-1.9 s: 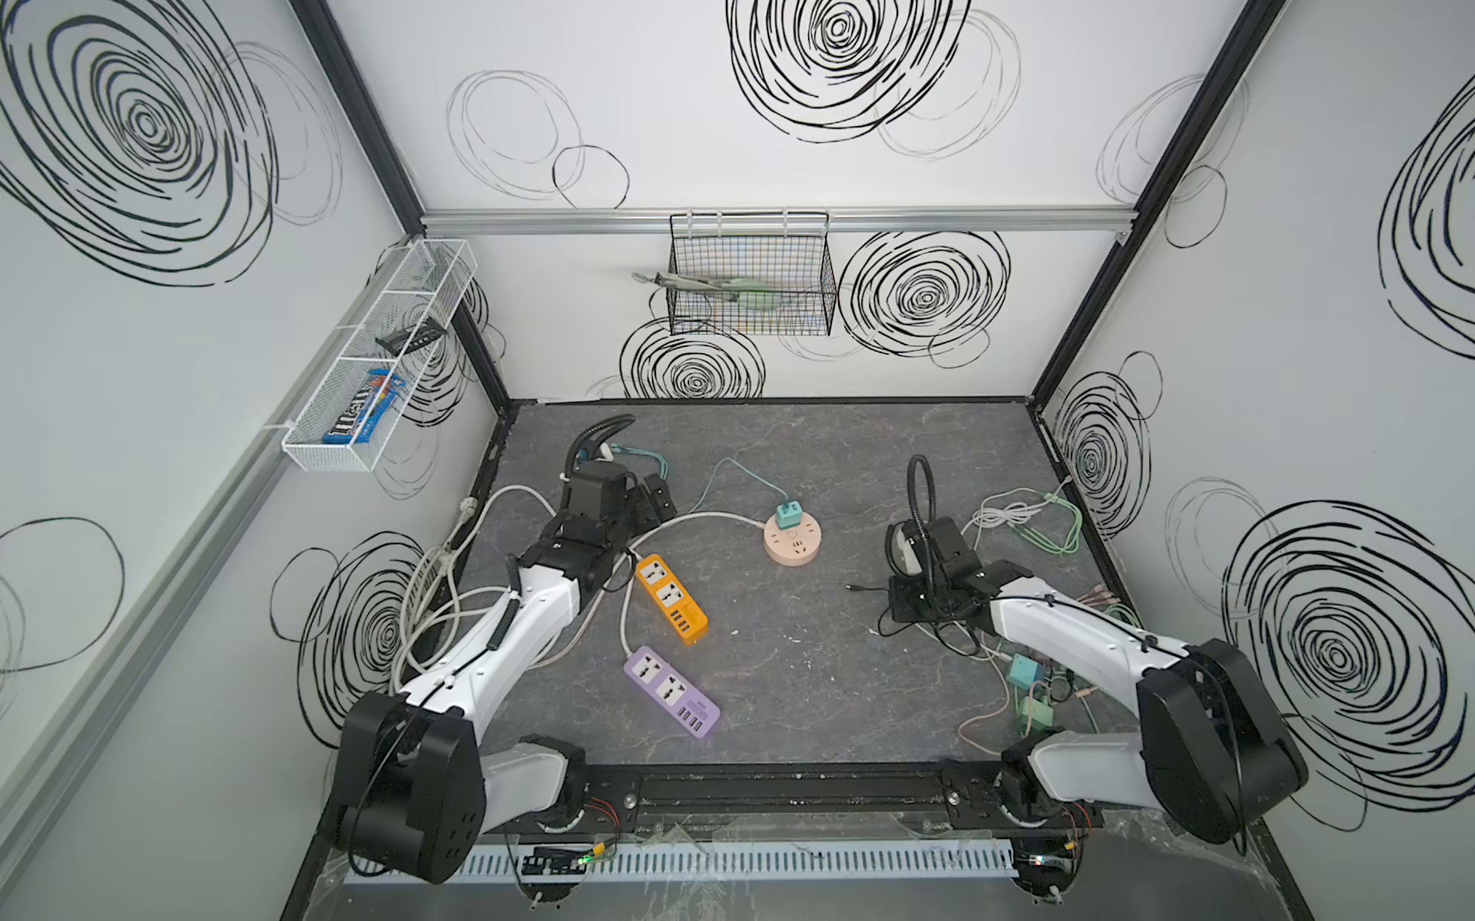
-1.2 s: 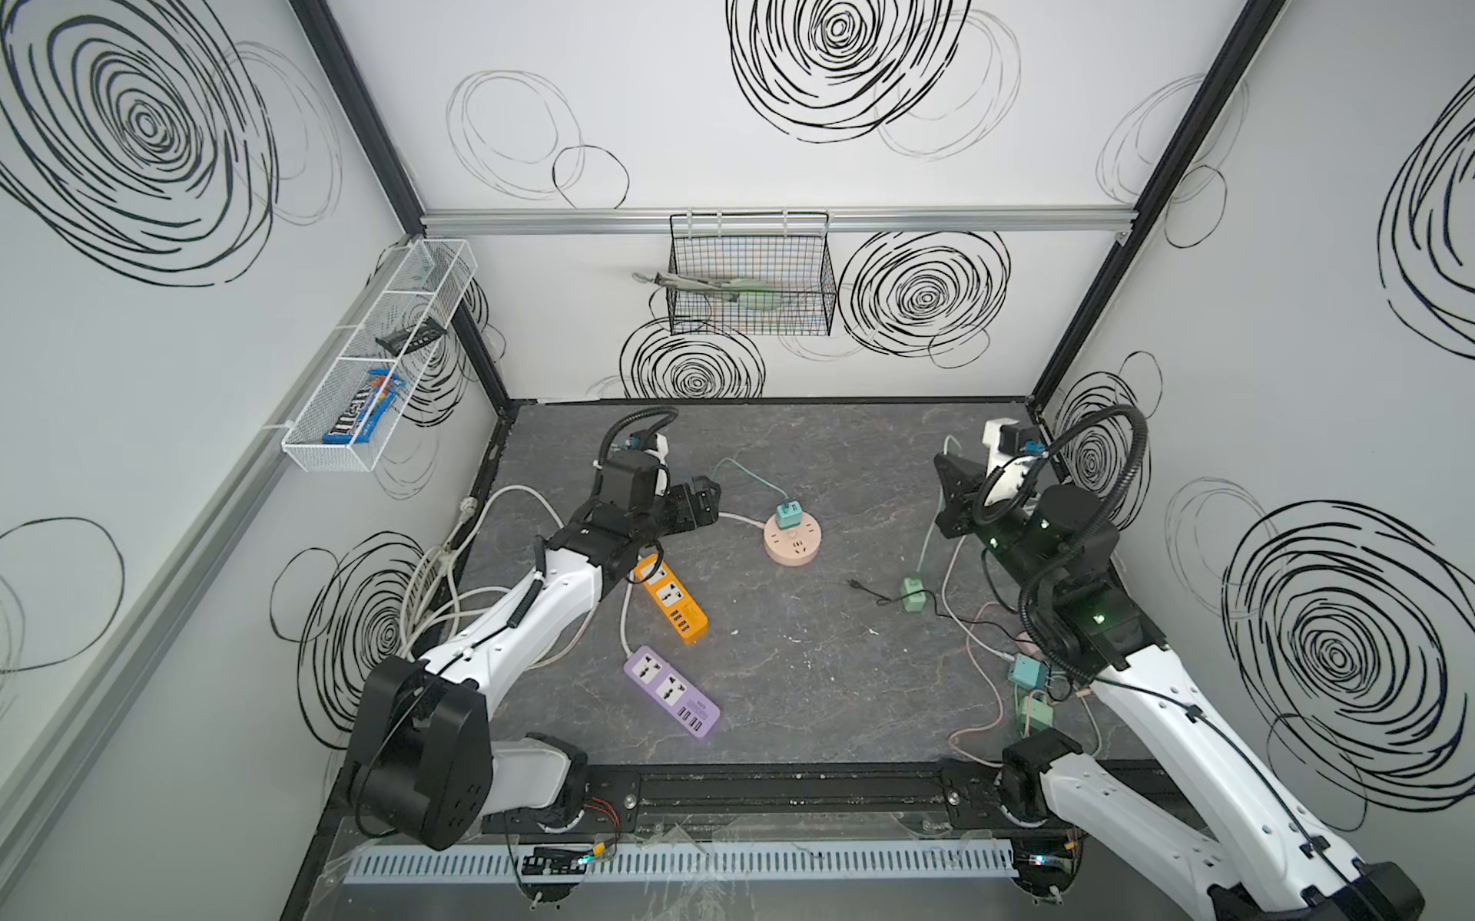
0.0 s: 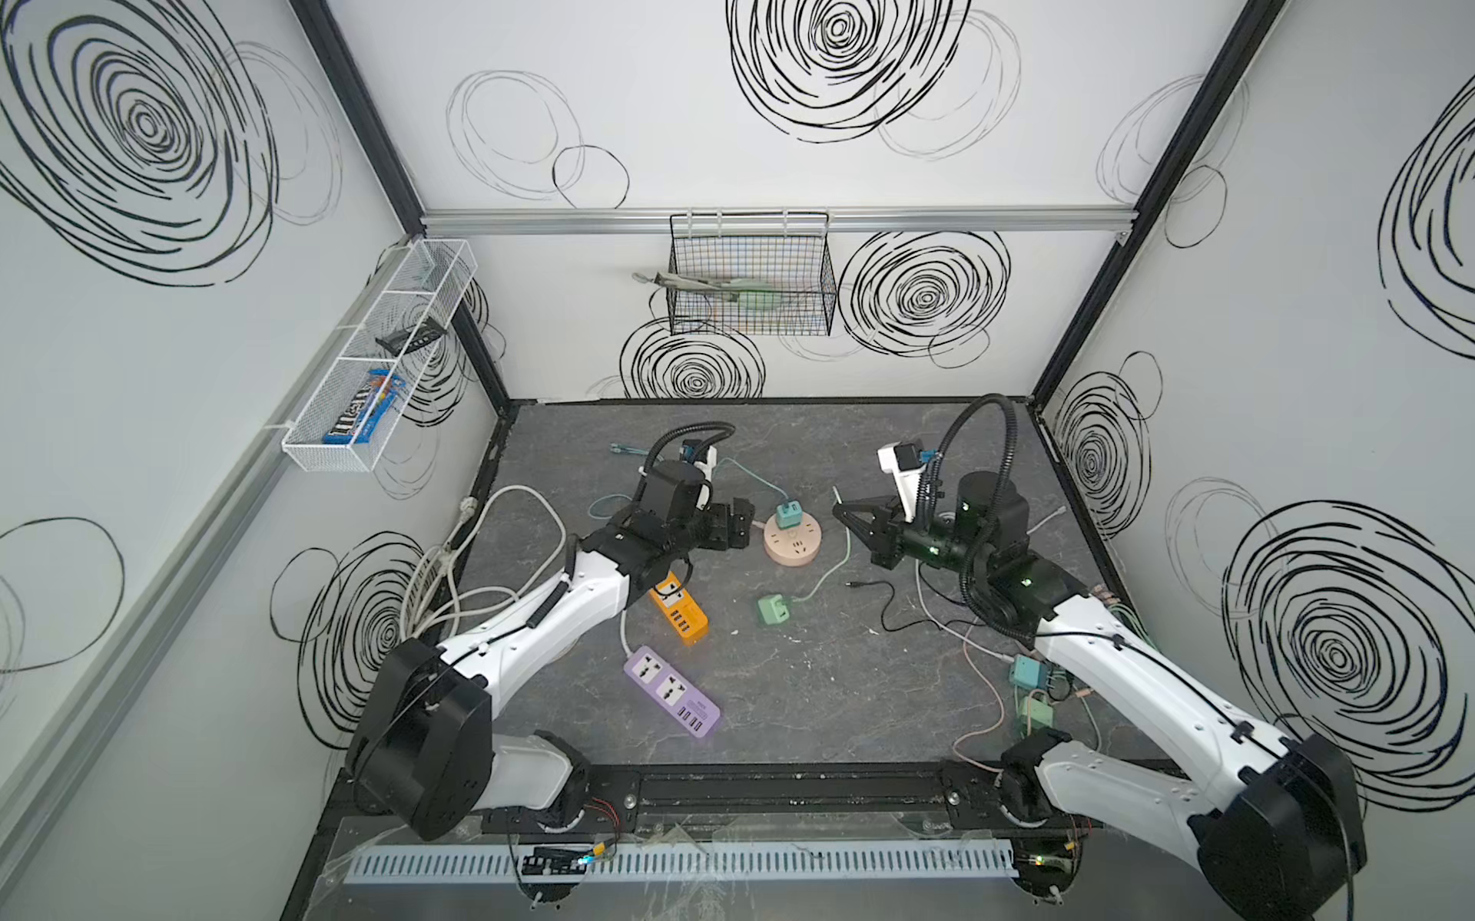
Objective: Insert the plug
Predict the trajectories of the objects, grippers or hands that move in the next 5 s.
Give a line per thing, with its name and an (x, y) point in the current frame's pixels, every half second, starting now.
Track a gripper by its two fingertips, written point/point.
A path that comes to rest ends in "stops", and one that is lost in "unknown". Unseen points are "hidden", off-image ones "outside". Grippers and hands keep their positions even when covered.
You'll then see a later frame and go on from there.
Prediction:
green charger plug with green cable: (772, 608) (790, 606) hidden hidden hidden hidden hidden (823, 361) (812, 328) (800, 327) (795, 333)
left gripper: (749, 536)/(751, 507) (786, 606)/(804, 578) (802, 631)/(830, 611) (793, 631)/(825, 615) (791, 626)/(821, 612) (793, 624)/(821, 608) (800, 608)/(827, 587) (813, 424)/(831, 405) (805, 356)/(823, 335) (793, 351)/(811, 332) (788, 356)/(806, 338)
right gripper: (834, 511)/(839, 504) (862, 513)/(867, 507) (880, 501)/(885, 494) (880, 497)/(885, 490) (888, 500)/(893, 492) (938, 504)/(947, 488) (940, 513)/(950, 497) (921, 496)/(934, 484) (928, 509)/(942, 496) (951, 532)/(965, 520) (966, 526)/(977, 516)

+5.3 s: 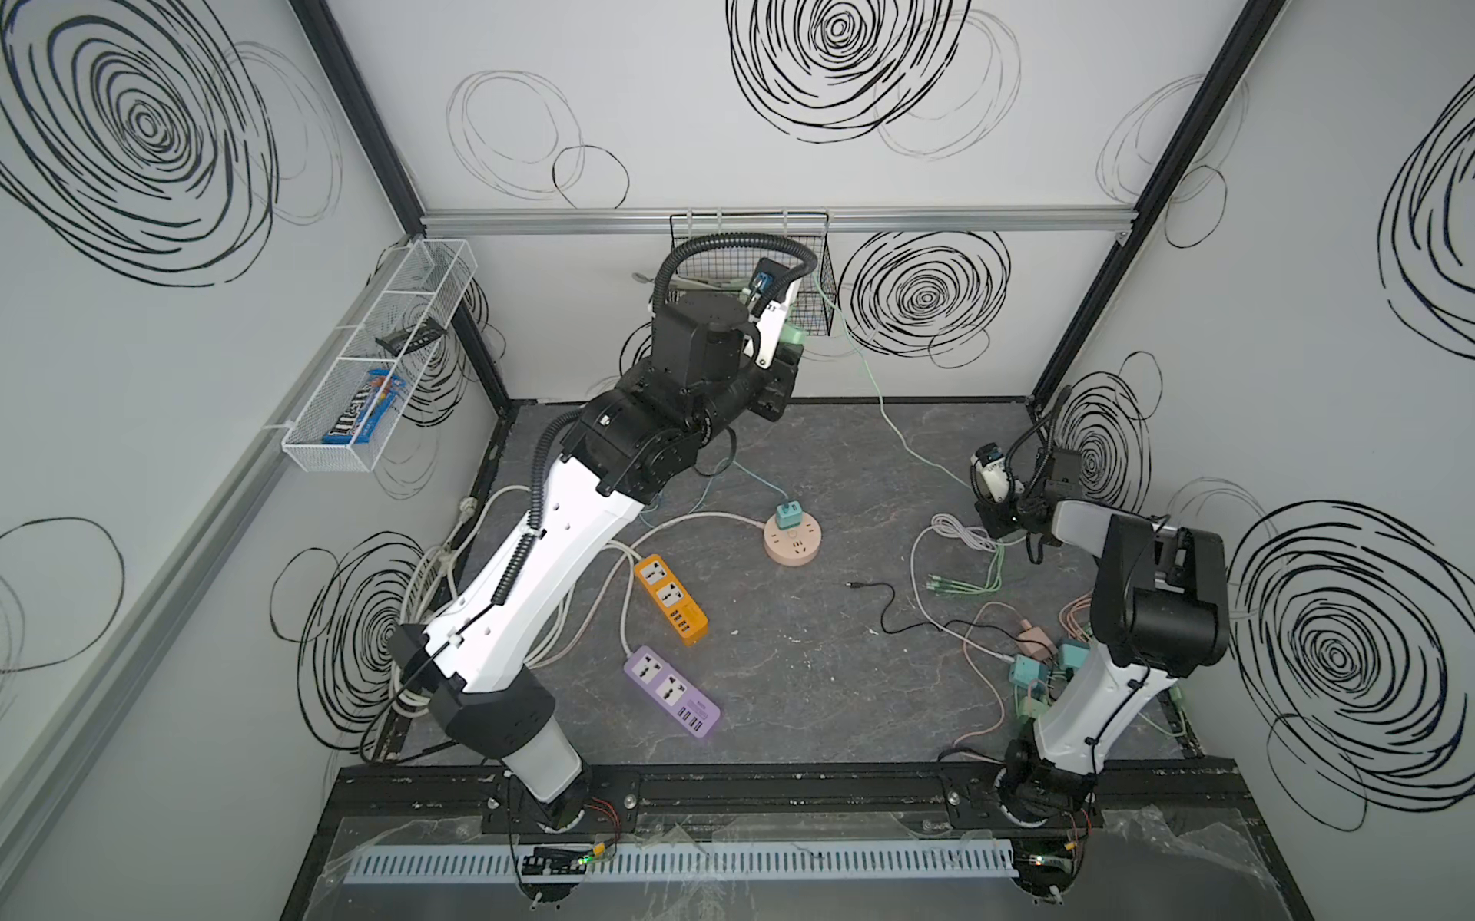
green charger plug with green cable: (790, 338) (774, 398) (776, 405) (782, 419) (823, 468) (856, 477) (871, 469) (875, 487) (875, 507) stops
left gripper: (784, 361)/(802, 343) (767, 421)/(784, 403) (769, 426)/(785, 410) (774, 438)/(790, 423) (816, 485)/(832, 469) (851, 493)/(865, 477) (867, 485)/(879, 469) (872, 501)/(879, 480) (873, 521)/(877, 496) stops
right gripper: (980, 518)/(986, 509) (1028, 428)/(1037, 424) (1044, 410)/(1054, 407) (1045, 377)/(1055, 372) (1023, 367)/(1033, 360) (980, 386)/(985, 372) (1026, 441)/(1045, 420) (1013, 447)/(1041, 421) (976, 462)/(1016, 428) (922, 515)/(934, 484) (896, 538)/(894, 508)

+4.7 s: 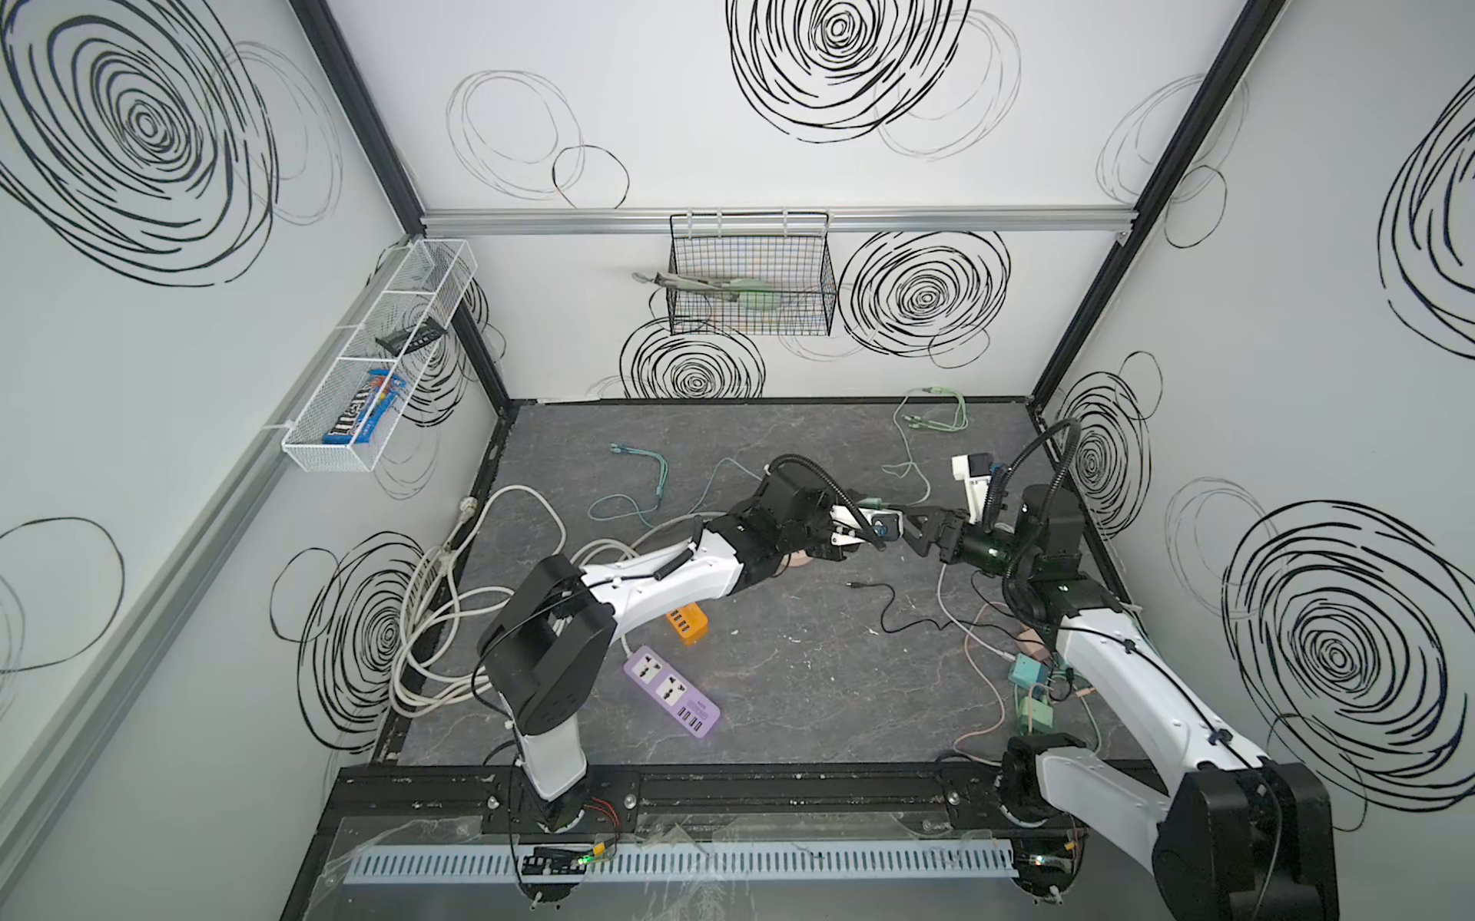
green charger plug with green cable: (871, 509) (871, 511) (871, 511) (871, 511) (871, 511) (871, 511) (846, 484) (825, 511) (807, 529) (797, 541) (797, 543)
left gripper: (869, 527)/(871, 500) (869, 527)/(871, 500) (869, 527)/(871, 500) (867, 534)/(867, 498) (862, 548)/(860, 495) (857, 541)/(834, 467) (809, 504)/(758, 458) (770, 536)/(731, 493) (756, 542)/(713, 502) stops
right gripper: (901, 536)/(901, 507) (892, 539)/(890, 509) (880, 532)/(878, 504) (877, 527)/(875, 504) (873, 523)/(873, 504) (873, 520)/(878, 502) (846, 495)/(855, 477) (827, 523)/(832, 504) (809, 541)/(814, 520) (800, 552)/(804, 531) (800, 555)/(804, 534)

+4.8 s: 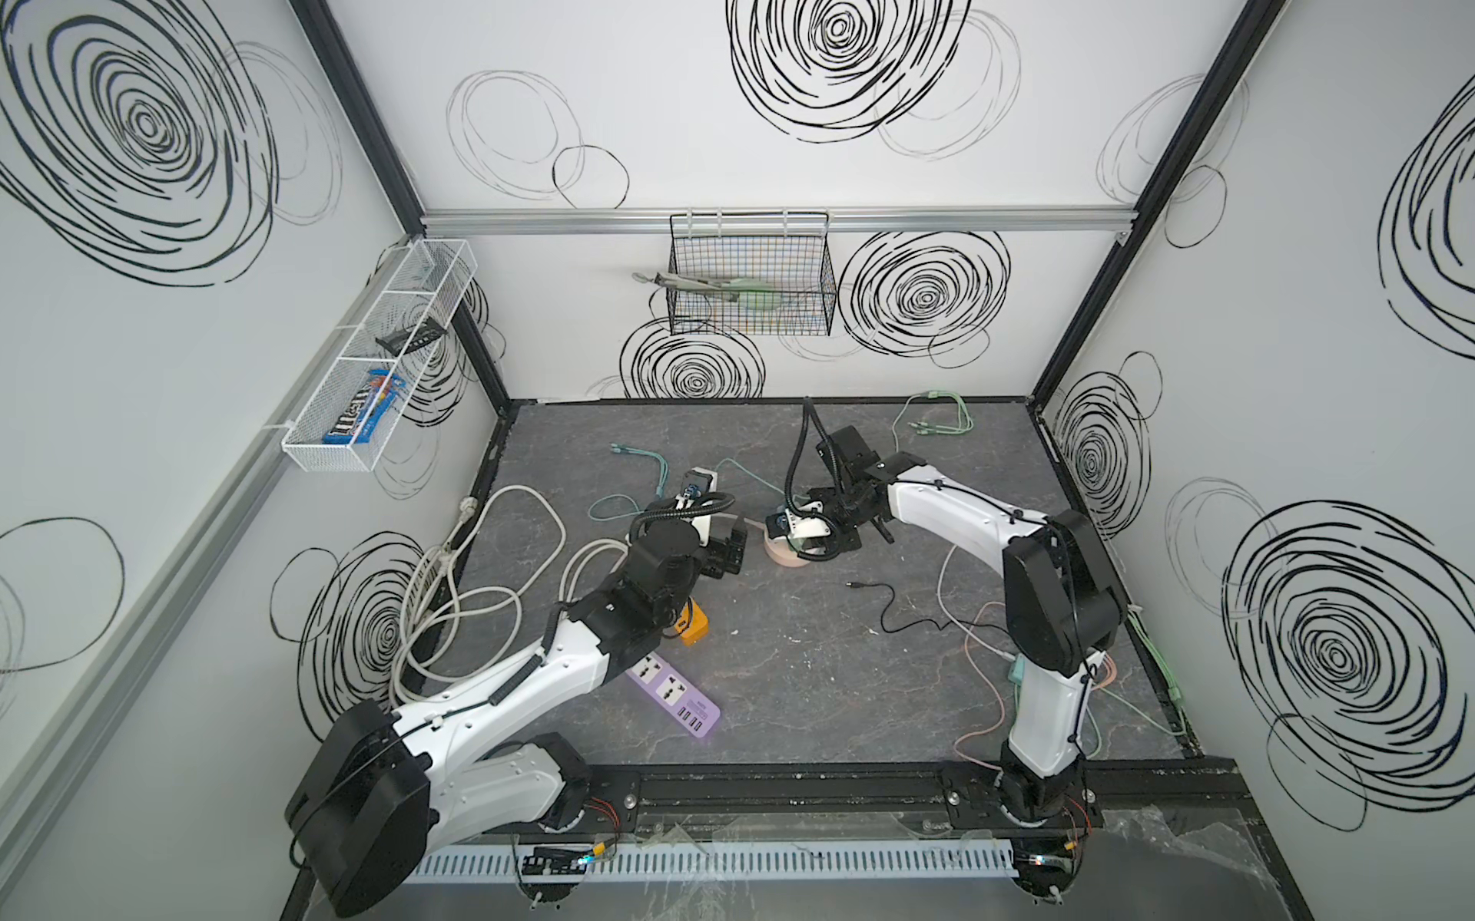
round pink power socket: (793, 541) (793, 541) (795, 545) (792, 555) (790, 560) (789, 555) (789, 552) (790, 550) (793, 543) (795, 516) (791, 505)
left gripper: (744, 539)/(703, 507) (746, 539)/(703, 507) (747, 539)/(703, 507) (747, 539)/(703, 507) (745, 539)/(703, 507) (740, 532)/(698, 507) (758, 550)/(721, 529) (793, 585)/(763, 566) (809, 576)/(779, 562) (811, 546)/(779, 536) (800, 535)/(768, 525)
right gripper: (800, 555)/(804, 534) (800, 555)/(804, 534) (799, 556)/(804, 536) (793, 564)/(804, 548) (790, 566)/(804, 553) (811, 571)/(817, 546) (838, 562)/(835, 529) (867, 543)/(855, 504) (901, 527)/(894, 479) stops

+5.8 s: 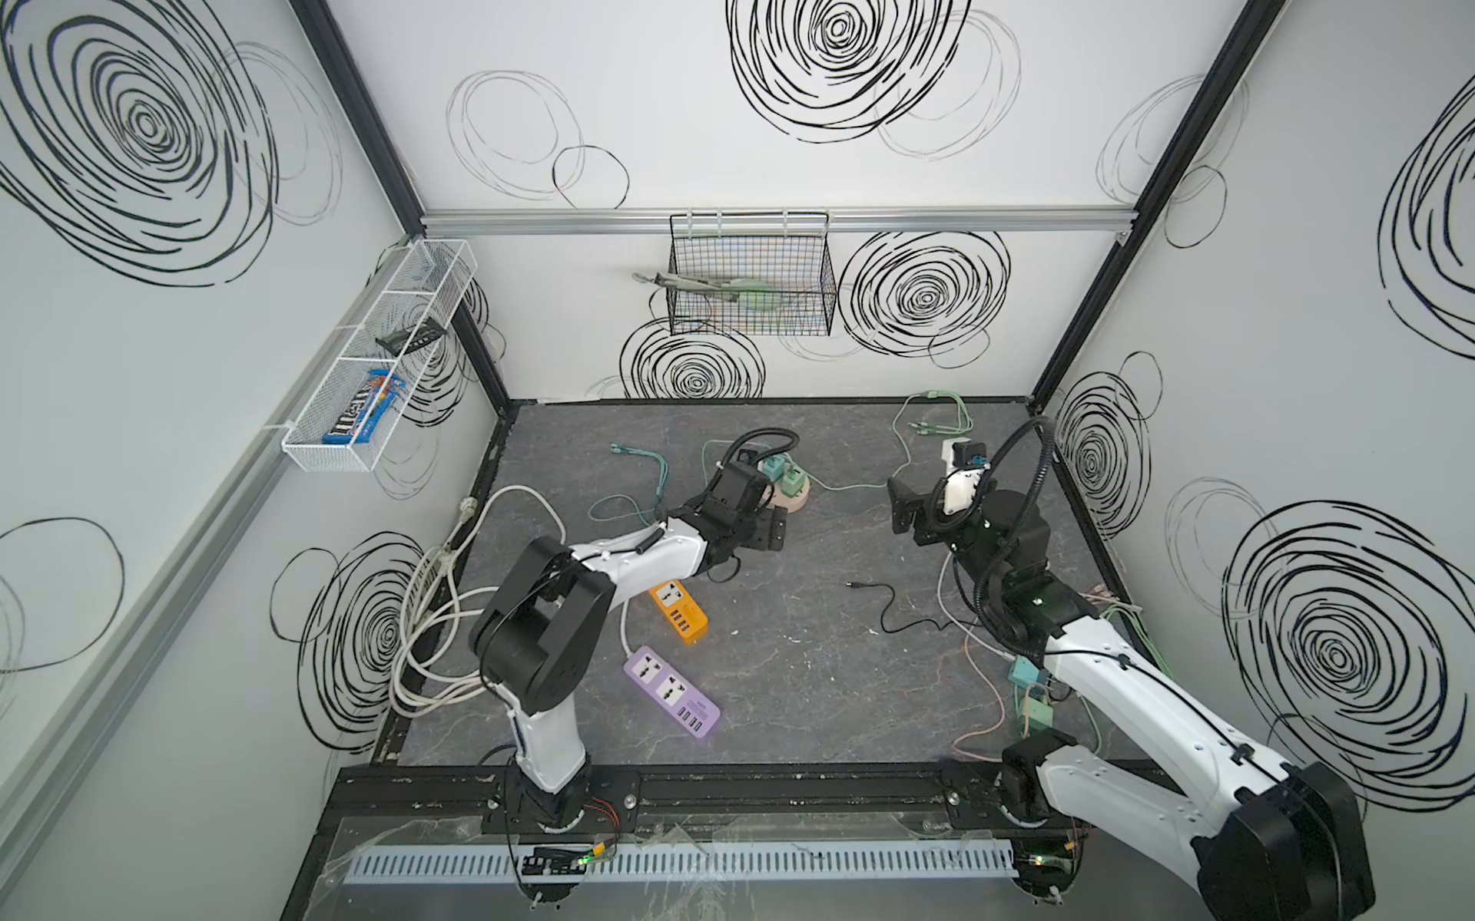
orange power strip: (671, 596) (671, 596) (671, 596) (676, 599) (708, 604) (772, 590) (792, 578) (790, 576) (790, 577) (790, 578) (802, 574)
left gripper: (781, 518)/(751, 507) (741, 516)/(712, 506) (703, 541)/(675, 537) (687, 574)/(656, 584) (722, 586)/(690, 599) (790, 573)/(768, 599) (796, 540)/(780, 551) (765, 518)/(748, 503) (731, 523)/(715, 501) (702, 528)/(689, 500) (700, 533)/(687, 504)
right gripper: (897, 530)/(890, 481) (892, 533)/(885, 485) (887, 536)/(879, 490) (881, 538)/(872, 493) (878, 536)/(869, 493) (878, 536)/(869, 493) (876, 545)/(864, 502) (856, 560)/(848, 521) (812, 578)/(819, 546) (777, 590)/(796, 566) (794, 585)/(805, 560)

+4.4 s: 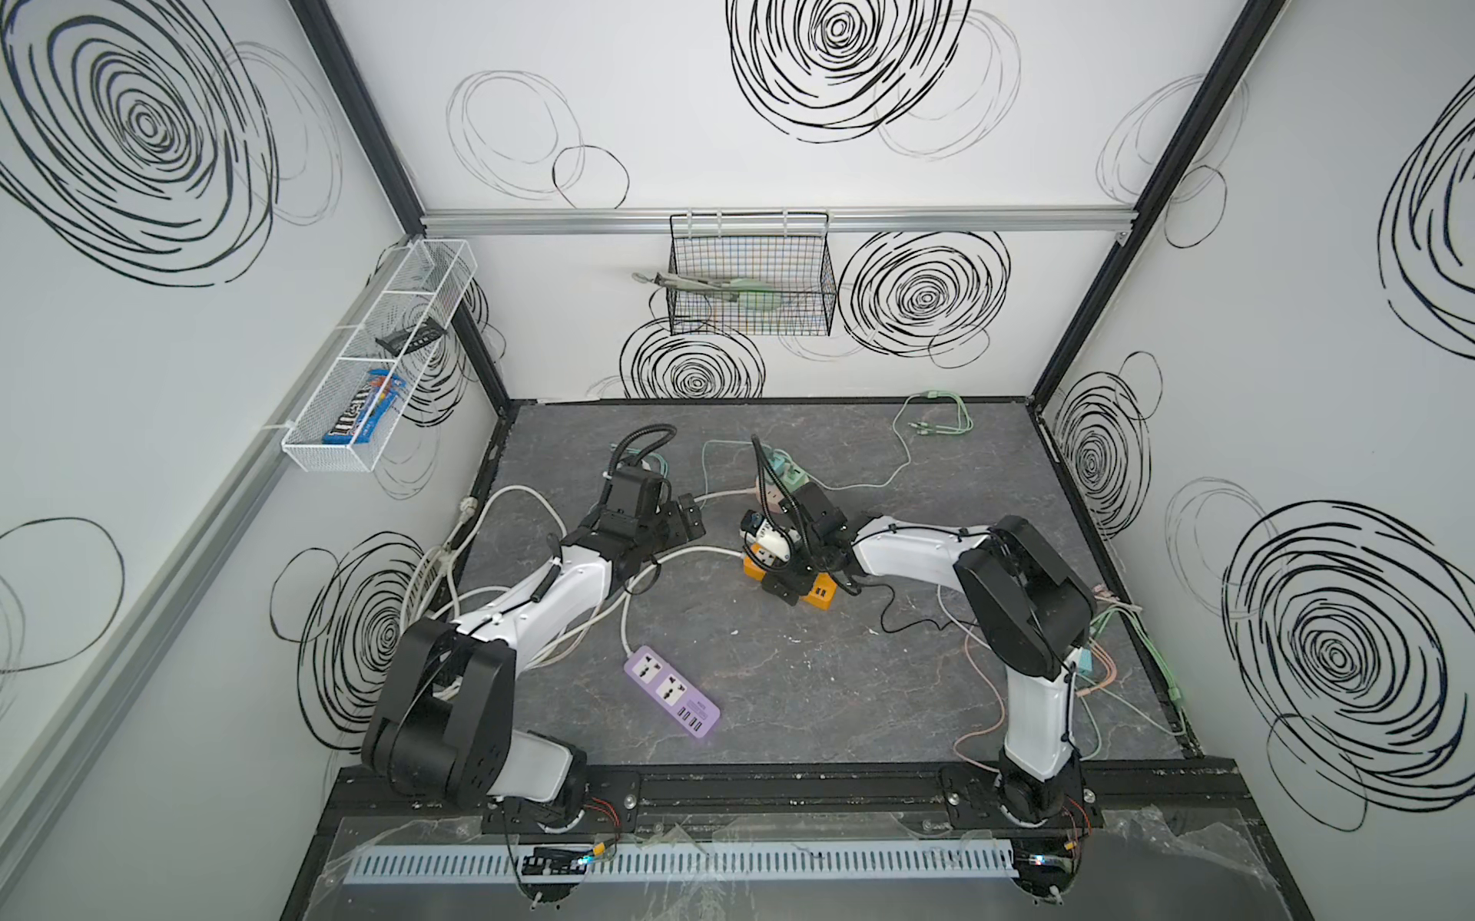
orange power strip: (790, 578) (798, 575) (818, 569) (832, 562) stops
pink charger plug: hidden hidden hidden hidden (1035, 640) (1035, 640) (1035, 640) (1035, 640) (1035, 640) (1029, 637) (1002, 623)
teal charger plug: hidden hidden hidden hidden (1023, 672) (1023, 672) (1023, 672) (1023, 672) (1023, 672) (1019, 669) (998, 653)
left gripper: (703, 527)/(689, 500) (700, 532)/(688, 503) (698, 536)/(685, 507) (696, 536)/(685, 507) (703, 541)/(693, 511) (712, 540)/(704, 510) (720, 535)/(713, 505) (730, 530)/(723, 502) (738, 532)/(731, 502) stops
right gripper: (777, 592)/(795, 566) (789, 586)/(803, 561) (814, 583)/(816, 555) (831, 577)/(831, 548) (833, 575)/(836, 544) (865, 545)/(872, 512) (917, 499)/(926, 465) (1024, 546)/(1053, 519) (1043, 591)/(1073, 586) (1032, 614)/(1048, 657) (1004, 597)/(1021, 629)

